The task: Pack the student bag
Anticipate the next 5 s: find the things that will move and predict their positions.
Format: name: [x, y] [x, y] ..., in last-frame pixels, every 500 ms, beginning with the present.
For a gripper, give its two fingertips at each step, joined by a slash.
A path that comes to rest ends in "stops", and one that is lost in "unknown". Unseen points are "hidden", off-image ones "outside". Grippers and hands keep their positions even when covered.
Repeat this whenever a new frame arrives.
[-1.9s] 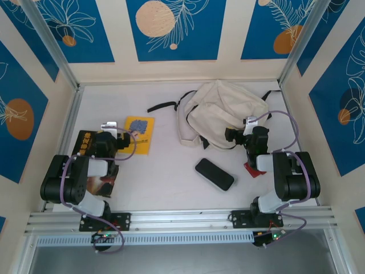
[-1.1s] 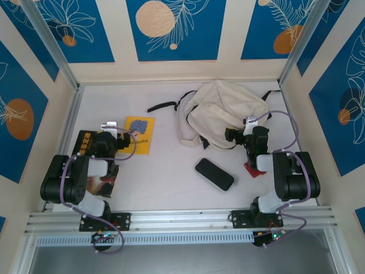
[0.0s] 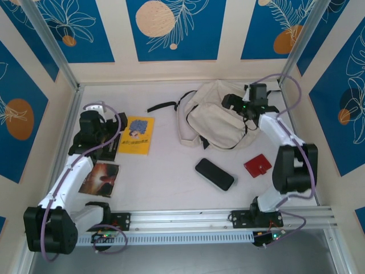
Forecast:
cream backpack: [222, 114] [218, 116] [193, 123] [189, 131] [189, 131] [180, 134] stops
robot's left gripper: [102, 120]/[122, 115] [113, 130]/[130, 123] [125, 135]/[140, 129] [152, 125]/[157, 123] [162, 136]/[164, 136] [161, 153]/[163, 152] [180, 129]/[185, 128] [194, 121]/[195, 120] stops
robot's right gripper: [225, 102]/[240, 108] [199, 119]/[212, 125] [166, 127]/[178, 130] [177, 131]/[188, 134] [194, 139]/[204, 144] [190, 125]/[199, 129] [208, 122]/[217, 125] [204, 138]/[210, 137] [207, 136]/[212, 135] [207, 136]/[214, 135] [211, 134]/[211, 134]

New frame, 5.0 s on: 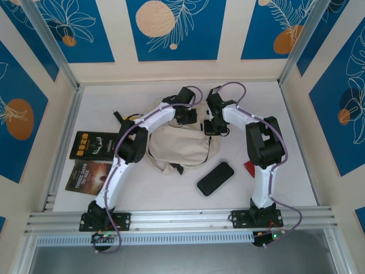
cream backpack: [181, 134] [181, 134] [181, 134] [181, 133] [180, 133] [179, 133] [183, 129] [189, 122] stops
robot's left gripper: [192, 121]/[194, 121] [205, 117]/[207, 116] [213, 120]/[213, 120] [212, 120]/[212, 120] [209, 120]/[213, 119] [193, 122]/[194, 122] [195, 134]/[195, 134] [199, 130]/[199, 130] [187, 124]/[194, 122] [179, 156]/[188, 158] [187, 157]/[193, 159]
robot's right gripper: [211, 134]/[211, 134] [211, 132]/[211, 133] [210, 139]/[210, 139] [205, 154]/[205, 154] [198, 156]/[198, 156] [198, 150]/[198, 150] [198, 150]/[198, 150] [190, 152]/[191, 152] [203, 141]/[211, 147] [208, 139]/[216, 147] [205, 138]/[213, 146]

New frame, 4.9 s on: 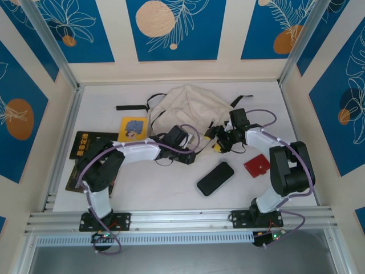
robot's left gripper: [186, 156]/[193, 159] [189, 159]/[194, 161] [189, 159]/[194, 161] [189, 160]/[193, 162] [188, 161]/[188, 161] [179, 154]/[179, 154] [188, 156]/[188, 156] [196, 153]/[196, 153] [195, 153]/[196, 153] [194, 154]/[194, 154] [181, 152]/[181, 152]
robot's right gripper: [205, 138]/[213, 146] [204, 140]/[211, 148] [203, 144]/[209, 150] [203, 144]/[208, 150] [204, 146]/[208, 150] [211, 144]/[213, 146] [208, 138]/[215, 146] [204, 146]/[208, 153] [203, 150]/[207, 156] [205, 156]/[207, 158] [216, 153]/[216, 154]

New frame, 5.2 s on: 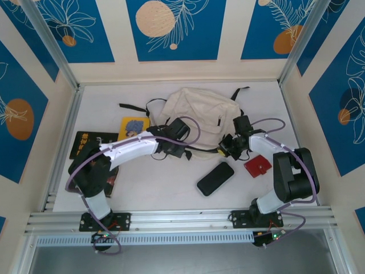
robot's left gripper: [177, 149]/[177, 149] [193, 143]/[193, 144] [203, 145]/[203, 145] [203, 145]/[203, 145] [194, 147]/[194, 147] [179, 144]/[179, 144] [174, 139]/[174, 139] [172, 140]/[175, 141] [142, 132]/[155, 132] [124, 139]/[140, 134] [124, 141]/[140, 136]
robot's right gripper: [220, 151]/[221, 151] [230, 131]/[236, 138] [220, 138]/[227, 150] [212, 138]/[218, 151] [217, 146]/[219, 149] [219, 148]/[220, 149] [221, 149]/[222, 151] [217, 137]/[226, 143] [184, 141]/[196, 138] [176, 148]/[184, 141] [179, 141]/[185, 138]

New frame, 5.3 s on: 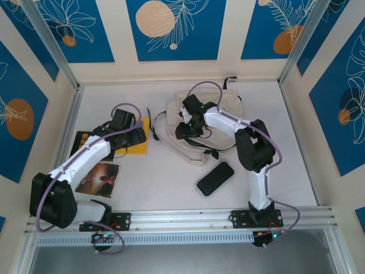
robot's left gripper: [124, 142]/[141, 137] [124, 142]/[141, 137] [124, 143]/[142, 137] [123, 145]/[143, 139] [124, 145]/[143, 139] [125, 145]/[144, 138] [125, 145]/[144, 138] [136, 144]/[152, 137] [162, 142]/[171, 137] [174, 137]/[181, 131] [170, 137]/[178, 133]
robot's right gripper: [179, 138]/[187, 137] [179, 136]/[187, 136] [171, 137]/[179, 134] [176, 139]/[181, 138] [177, 138]/[182, 138] [177, 136]/[181, 136] [177, 138]/[181, 138] [179, 136]/[180, 136] [184, 135]/[184, 135] [185, 141]/[185, 141] [187, 141]/[187, 141]

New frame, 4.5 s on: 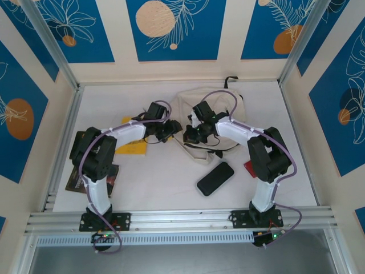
cream backpack: [208, 123] [209, 123] [210, 123] [210, 123] [210, 123] [208, 122] [206, 122] [204, 122] [202, 123] [200, 124] [198, 124]
robot's left gripper: [174, 137]/[181, 131] [170, 137]/[178, 134] [180, 137]/[187, 135] [180, 141]/[181, 141] [177, 146]/[178, 146] [167, 143]/[172, 141] [171, 142]/[177, 138] [176, 137]/[179, 135] [177, 137]/[177, 136] [172, 146]/[172, 146] [170, 147]/[170, 147]
robot's right gripper: [185, 141]/[185, 141] [187, 141]/[187, 141] [191, 141]/[192, 141] [192, 140]/[192, 141] [194, 139]/[194, 140] [177, 133]/[177, 134] [169, 129]/[169, 129] [170, 127]/[171, 127] [172, 127]/[172, 127] [174, 129]/[174, 129] [171, 120]/[172, 120]

